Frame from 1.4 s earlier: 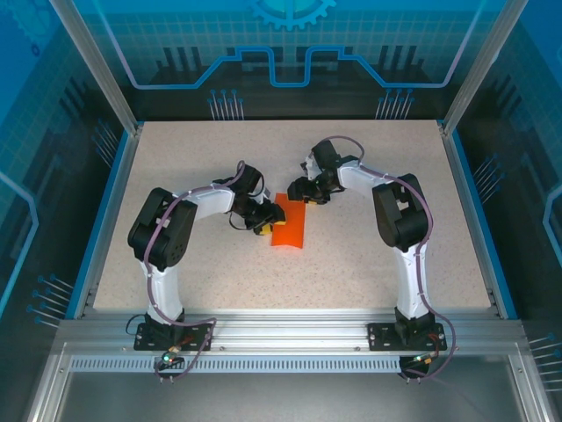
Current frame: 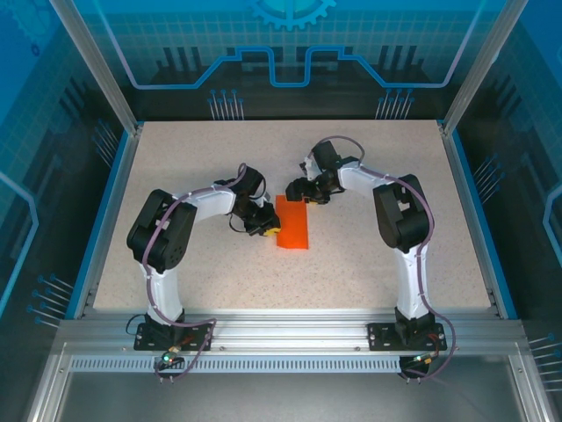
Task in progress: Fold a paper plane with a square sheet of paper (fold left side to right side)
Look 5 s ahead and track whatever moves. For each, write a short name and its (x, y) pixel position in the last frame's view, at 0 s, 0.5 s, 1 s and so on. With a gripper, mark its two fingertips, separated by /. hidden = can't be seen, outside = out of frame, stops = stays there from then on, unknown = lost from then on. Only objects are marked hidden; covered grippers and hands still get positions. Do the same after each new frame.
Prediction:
robot's left gripper: (277, 232)/(279, 231) (280, 233)/(280, 233) (281, 234)/(281, 234) (283, 234)/(283, 234) (283, 234)/(283, 234) (281, 233)/(284, 231) (272, 213)/(279, 209) (297, 206)/(301, 204) (297, 214)/(300, 212) stops
robot's right gripper: (289, 200)/(305, 202) (300, 203)/(322, 201) (298, 247)/(320, 233) (288, 258)/(302, 242) (283, 254)/(292, 242) (287, 247)/(287, 247) (290, 245)/(290, 245) (290, 246)/(290, 246) (293, 242)/(293, 242) (304, 236)/(304, 236) (307, 232)/(307, 232)

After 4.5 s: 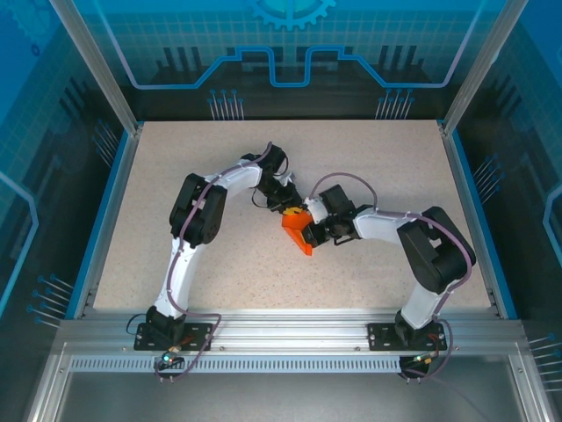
robot's left gripper: (297, 214)/(300, 212) (297, 214)/(300, 212) (297, 214)/(300, 212) (297, 214)/(300, 212) (297, 214)/(300, 212) (297, 214)/(300, 212) (297, 214)/(301, 212) (290, 207)/(299, 204) (285, 212)/(289, 211) (295, 225)/(298, 224) (294, 231)/(297, 230)

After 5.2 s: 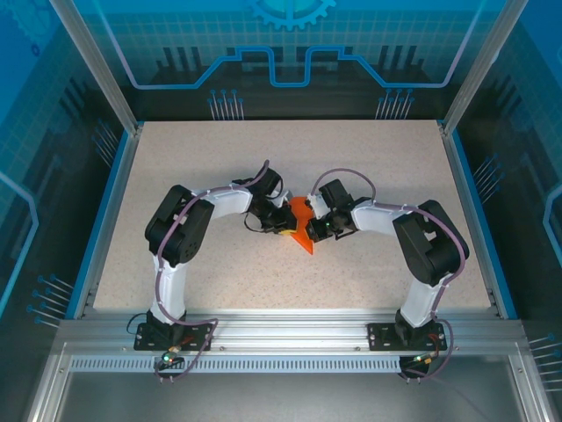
robot's right gripper: (309, 234)/(309, 234) (308, 234)/(310, 233) (309, 224)/(310, 224) (295, 242)/(295, 242) (299, 244)/(299, 244) (302, 246)/(302, 246) (307, 248)/(307, 248) (315, 254)/(315, 254) (312, 245)/(312, 245) stops

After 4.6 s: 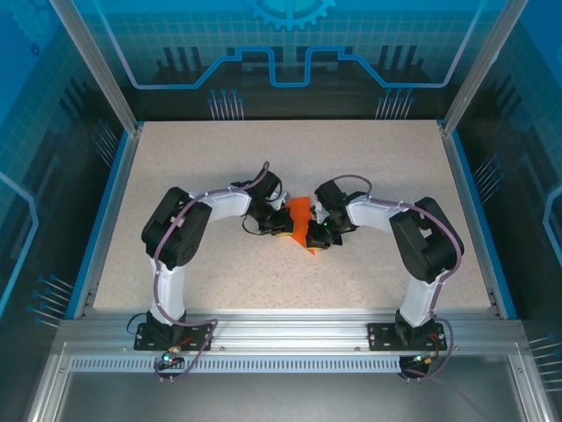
robot's left gripper: (290, 233)/(292, 233) (297, 235)/(297, 235) (298, 240)/(298, 240) (296, 239)/(296, 239) (290, 234)/(290, 234) (280, 227)/(280, 227) (266, 211)/(273, 210) (267, 221)/(278, 215) (277, 228)/(288, 222) (289, 222)/(297, 217) (293, 215)/(297, 213)
robot's right gripper: (309, 248)/(309, 248) (309, 248)/(309, 248) (310, 248)/(310, 248) (310, 248)/(310, 248) (310, 248)/(310, 248) (310, 248)/(310, 248) (304, 237)/(311, 237) (303, 225)/(315, 223) (308, 228)/(310, 227) (310, 226)/(319, 224) (306, 246)/(318, 240)

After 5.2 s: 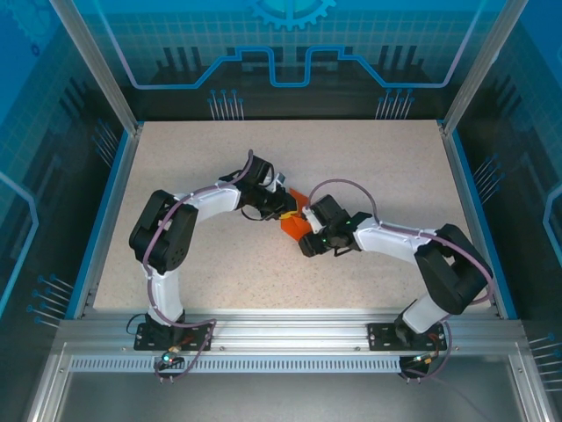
robot's left gripper: (294, 214)/(297, 212) (294, 215)/(297, 213) (288, 216)/(298, 210) (270, 203)/(279, 197) (281, 222)/(290, 217) (288, 221)/(297, 215) stops
robot's right gripper: (305, 246)/(316, 241) (303, 242)/(312, 238) (307, 243)/(310, 241) (303, 242)/(305, 241) (304, 245)/(305, 245) (303, 246)/(305, 245) (301, 246)/(305, 245) (303, 230)/(312, 230) (301, 229)/(308, 231) (298, 227)/(300, 227) (304, 228)/(305, 228)

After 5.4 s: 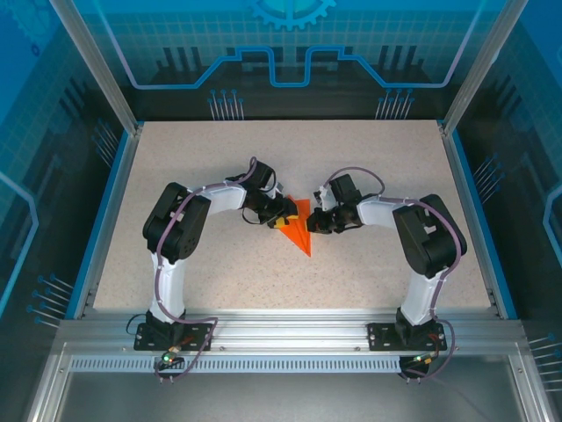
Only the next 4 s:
robot's left gripper: (288, 224)/(297, 218) (288, 224)/(297, 218) (288, 224)/(297, 218) (287, 224)/(296, 218) (296, 217)/(299, 215) (300, 220)/(300, 220) stops

